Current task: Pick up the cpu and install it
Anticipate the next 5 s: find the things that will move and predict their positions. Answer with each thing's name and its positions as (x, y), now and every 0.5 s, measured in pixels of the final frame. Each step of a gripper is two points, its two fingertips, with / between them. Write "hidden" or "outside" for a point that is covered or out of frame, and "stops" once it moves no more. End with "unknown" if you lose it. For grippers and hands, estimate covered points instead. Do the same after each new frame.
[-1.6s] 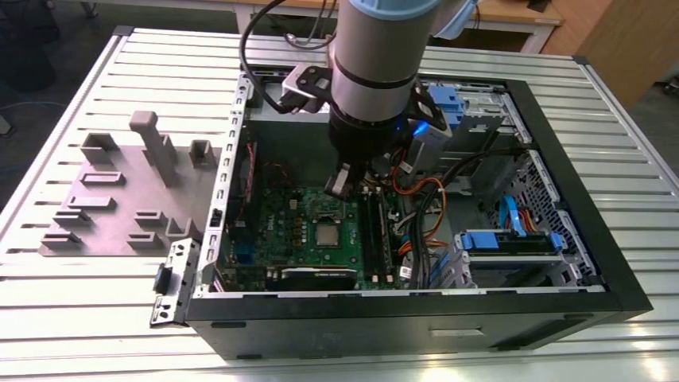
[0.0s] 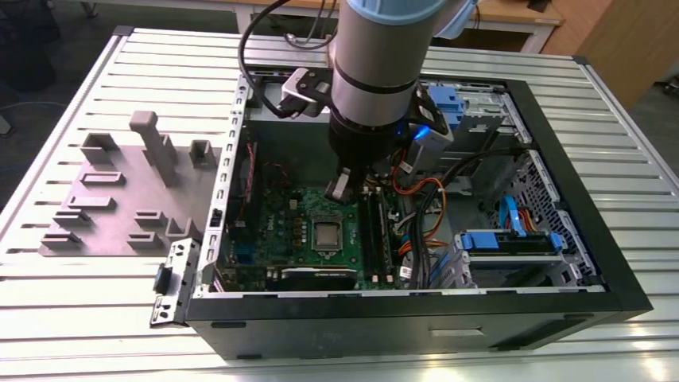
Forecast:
gripper: (352, 201)/(352, 202) (353, 201)/(352, 201) (353, 201)/(352, 201) (347, 201)/(347, 202) (335, 203)/(335, 203) (333, 205)/(332, 206) (332, 206)/(332, 206) (332, 206)/(331, 207) (332, 206)/(332, 207) (339, 206)/(339, 206) (348, 204)/(348, 204)

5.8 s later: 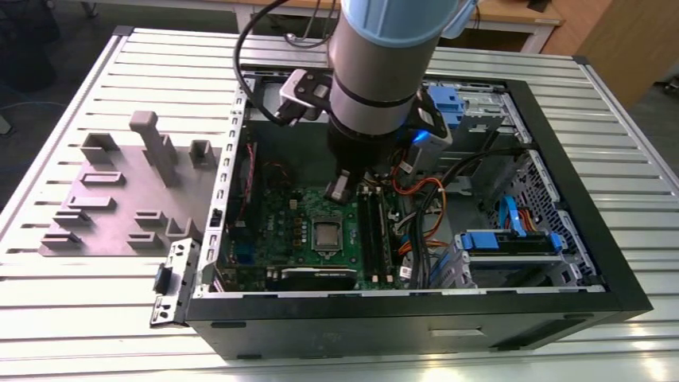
gripper: (351, 195)/(351, 195) (354, 194)/(354, 194) (359, 190)/(359, 191) (361, 187)/(361, 187) stops

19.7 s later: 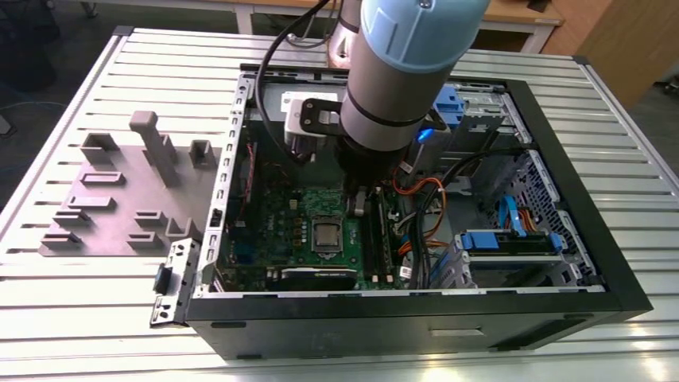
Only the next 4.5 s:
gripper: (352, 202)/(352, 202) (352, 203)/(352, 203) (352, 205)/(352, 205) (353, 208)/(353, 208) (353, 213)/(353, 214) (353, 217)/(353, 218) stops

